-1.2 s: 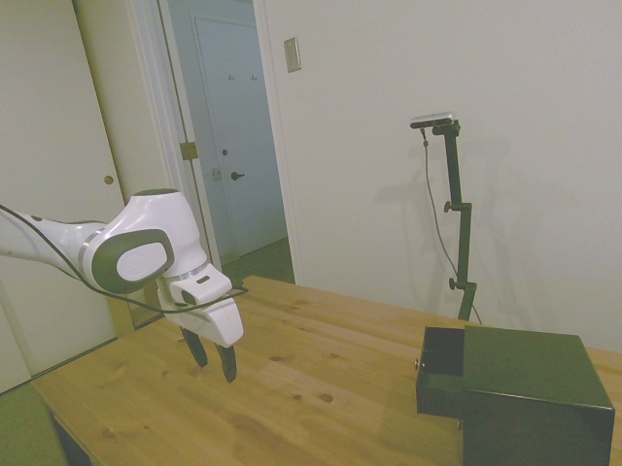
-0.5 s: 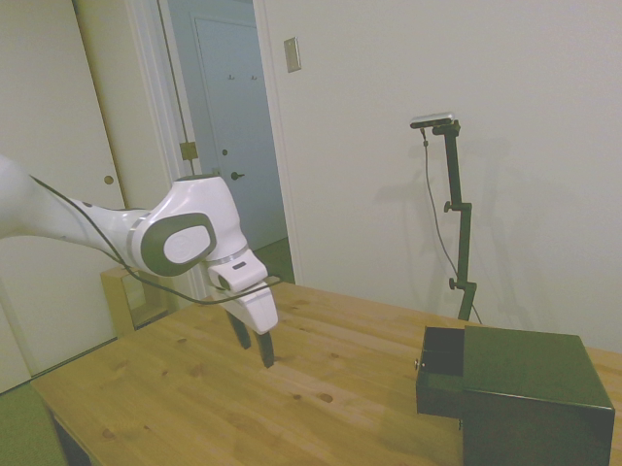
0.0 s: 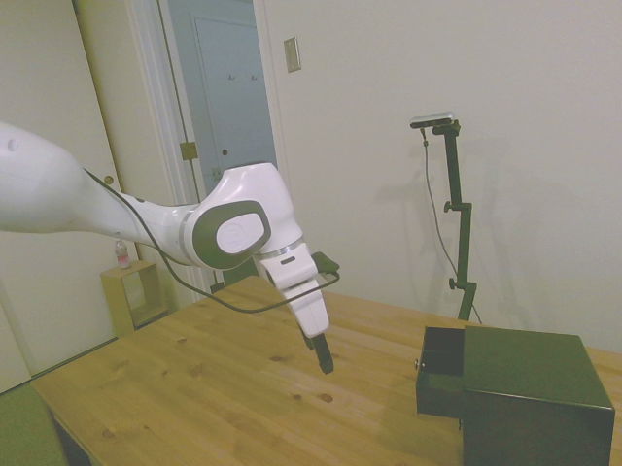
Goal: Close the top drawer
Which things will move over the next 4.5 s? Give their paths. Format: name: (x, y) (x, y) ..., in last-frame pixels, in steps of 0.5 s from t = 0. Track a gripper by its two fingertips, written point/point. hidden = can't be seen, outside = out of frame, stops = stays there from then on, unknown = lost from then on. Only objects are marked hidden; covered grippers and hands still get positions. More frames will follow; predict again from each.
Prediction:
black drawer with metal knob: (447, 373) (447, 373) (447, 373) (447, 373) (447, 373) (452, 373) (465, 375) (479, 377) (489, 378) (492, 379)
gripper: (330, 367)/(316, 345) (369, 383)/(356, 355) (377, 387)/(365, 357) (385, 385)/(376, 363) (397, 379)/(395, 375) (413, 381)/(413, 380) (432, 379)/(432, 379) (445, 382)/(445, 382) (456, 390)/(456, 390) (458, 390)/(458, 390)

